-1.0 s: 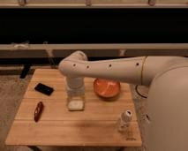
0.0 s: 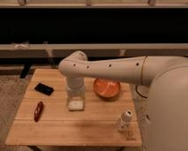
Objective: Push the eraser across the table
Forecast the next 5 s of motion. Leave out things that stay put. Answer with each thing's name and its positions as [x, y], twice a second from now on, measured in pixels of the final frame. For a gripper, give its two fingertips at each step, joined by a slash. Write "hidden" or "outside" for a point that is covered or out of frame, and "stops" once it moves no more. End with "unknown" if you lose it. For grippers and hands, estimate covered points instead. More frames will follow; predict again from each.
robot's right gripper: [67, 105]/[86, 102] [67, 105]/[85, 102] [67, 105]/[85, 102] [67, 105]/[85, 102] [54, 101]/[72, 96] [35, 96]/[53, 89] [24, 94]/[40, 86] [18, 95]/[34, 87] [19, 96]/[34, 87] [23, 97]/[37, 88] [23, 94]/[38, 86]

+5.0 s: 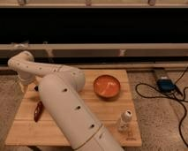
black rectangular eraser: [44, 89] [44, 89] [44, 89] [45, 90] hidden [55, 97] [58, 99] [65, 104] [72, 110] [77, 118] [80, 122]
white rectangular sponge: hidden [76, 105] [76, 105] [76, 105] [76, 105] hidden hidden [81, 109] [90, 113] [93, 114] [94, 114]
robot's right gripper: [23, 94]/[38, 86] [22, 91]/[36, 83] [23, 91]/[36, 83] [25, 93]/[38, 85] [28, 96]/[42, 88] [34, 98]/[47, 91] [38, 100]/[52, 93] [44, 104]/[58, 97] [50, 109]/[65, 103] [55, 114]/[71, 109] [58, 116]/[74, 112]

